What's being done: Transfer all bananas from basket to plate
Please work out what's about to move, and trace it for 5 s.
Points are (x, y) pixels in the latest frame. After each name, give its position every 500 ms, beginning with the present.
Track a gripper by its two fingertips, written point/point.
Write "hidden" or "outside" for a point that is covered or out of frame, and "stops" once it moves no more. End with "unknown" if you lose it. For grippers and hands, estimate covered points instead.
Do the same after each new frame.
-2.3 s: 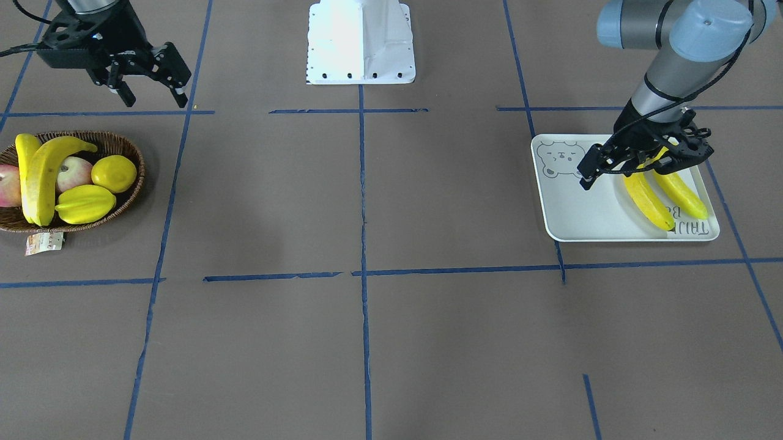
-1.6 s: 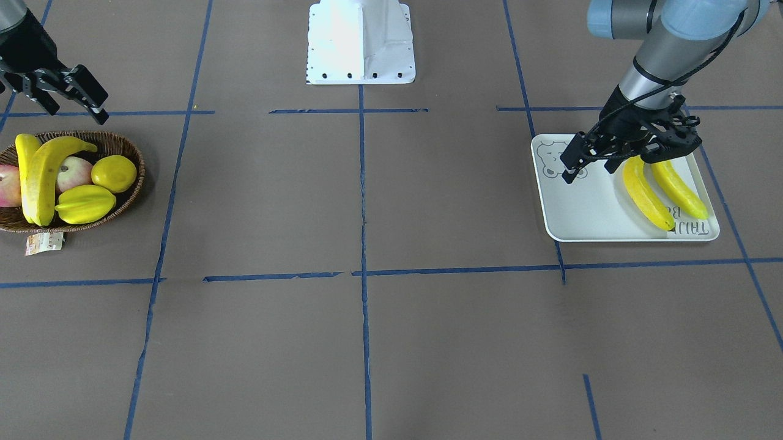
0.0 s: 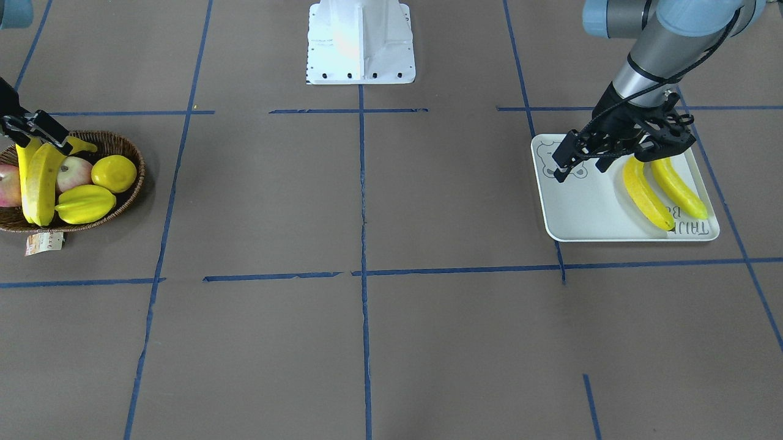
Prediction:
yellow banana with dark stem: (49, 176) (49, 176) (46, 174) (36, 169) (26, 163) (110, 153) (227, 143) (314, 129) (367, 111) (386, 105) (390, 103)
robot's left gripper: (598, 170)/(559, 179) (597, 170)/(559, 179) (599, 172)/(561, 181) (600, 172)/(561, 182) (599, 171)/(561, 180) (593, 169)/(555, 177) (558, 162)/(518, 166) (488, 134)/(451, 128) (442, 120)/(409, 108) (420, 118)/(390, 104) (408, 116)/(377, 103)
robot's right gripper: (70, 151)/(31, 144) (73, 158)/(35, 151) (71, 160)/(46, 155) (65, 158)/(49, 155) (48, 145)/(31, 142) (115, 138)/(96, 139) (247, 121)/(226, 126) (326, 92)/(307, 100) (374, 77)/(354, 88) (389, 74)/(370, 85) (391, 71)/(372, 83)

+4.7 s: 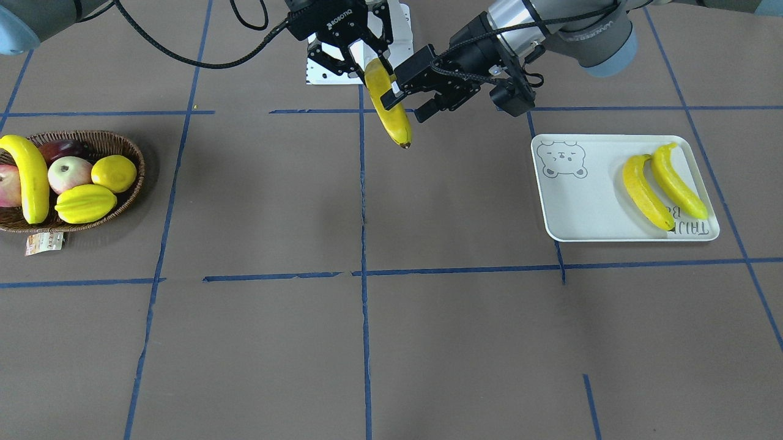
yellow banana with dark stem: (389, 104) (391, 103) (392, 102) (419, 112) (478, 136) (536, 160) (574, 176) (598, 186) (612, 195) stops
robot's left gripper: (416, 117)/(385, 105) (406, 115)/(376, 104) (391, 115)/(378, 110) (394, 118)/(383, 115) (423, 144)/(412, 142) (521, 182)/(509, 184) (592, 188)/(580, 192) (614, 202)/(603, 207) (626, 203)/(607, 211) (652, 189)/(617, 197) (650, 176)/(616, 181)
robot's right gripper: (390, 73)/(371, 84) (392, 71)/(373, 83) (393, 70)/(374, 82) (403, 51)/(362, 78) (392, 51)/(346, 76) (357, 74)/(310, 91) (353, 78)/(305, 95) (353, 79)/(306, 95) (353, 79)/(306, 96) (314, 96)/(265, 109) (213, 116)/(161, 127)

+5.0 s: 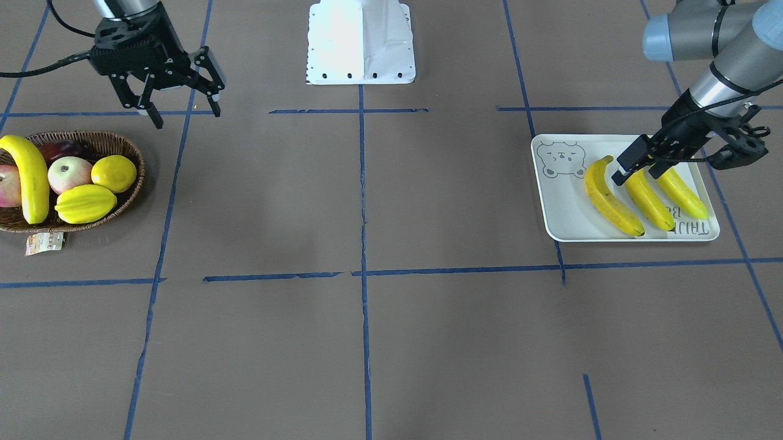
bright yellow banana: (31, 176) (31, 176) (31, 176) (31, 176) (31, 176) (31, 176) (30, 176) (24, 173) (20, 170) (57, 174) (94, 178)
robot's left gripper: (651, 177)/(616, 182) (632, 167)/(599, 173) (615, 166)/(582, 171) (610, 167)/(577, 171) (610, 167)/(576, 172) (609, 168)/(576, 173) (608, 168)/(575, 173) (608, 168)/(575, 172) (608, 168)/(575, 173) (603, 168)/(570, 173) (581, 167)/(548, 171)
robot's right gripper: (219, 115)/(167, 126) (131, 127)/(72, 138) (68, 137)/(5, 146) (44, 155)/outside (42, 155)/outside (48, 148)/outside (47, 149)/outside (38, 154)/(12, 160) (35, 146)/(9, 152) (46, 136)/(21, 145) (107, 143)/(84, 154)

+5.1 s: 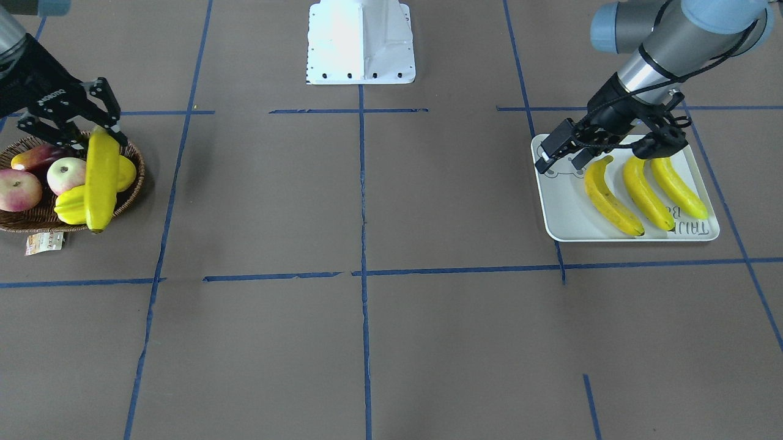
bright yellow banana: (102, 178) (211, 155) (320, 131) (364, 115) (377, 105) (379, 105) (381, 105) (383, 107) (399, 116) (443, 142) (485, 161)
robot's left gripper: (573, 167)/(539, 170) (525, 157)/(492, 160) (478, 142)/(445, 141) (442, 135)/(411, 128) (413, 125)/(381, 115) (397, 115)/(364, 104) (391, 111)/(358, 101) (380, 113)/(364, 108) (384, 116)/(368, 112) (426, 146)/(409, 147) (505, 174)/(486, 179)
robot's right gripper: (129, 144)/(106, 155) (250, 127)/(230, 139) (350, 95)/(331, 110) (381, 75)/(363, 92) (390, 67)/(372, 85) (391, 67)/(373, 84) (391, 66)/(373, 84) (392, 64)/(372, 83) (395, 38)/(357, 74) (370, 35)/(329, 67) (336, 52)/(293, 77)

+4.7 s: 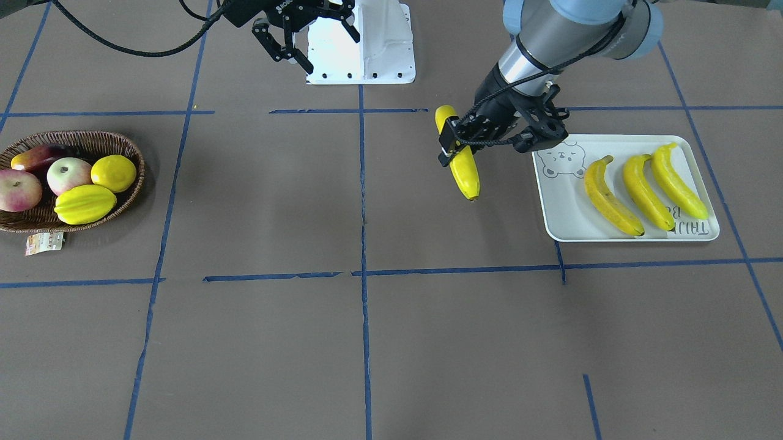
bright yellow banana: (459, 152) (501, 167) (542, 183) (577, 195) (572, 194) stops
robot's left gripper: (458, 158)/(440, 161) (528, 181)/(508, 187) (574, 191)/(554, 198) (588, 195)/(569, 202) (583, 190)/(563, 197) (596, 179)/(554, 193) (639, 167)/(588, 176) (724, 153)/(670, 154) outside/(762, 140) outside outside
robot's right gripper: (357, 41)/(315, 70) (328, 57)/(285, 81) (324, 61)/(281, 85) (324, 62)/(280, 85) (320, 65)/(277, 87) (311, 71)/(268, 92) (234, 120)/(181, 134) (80, 178)/(23, 199) outside outside outside

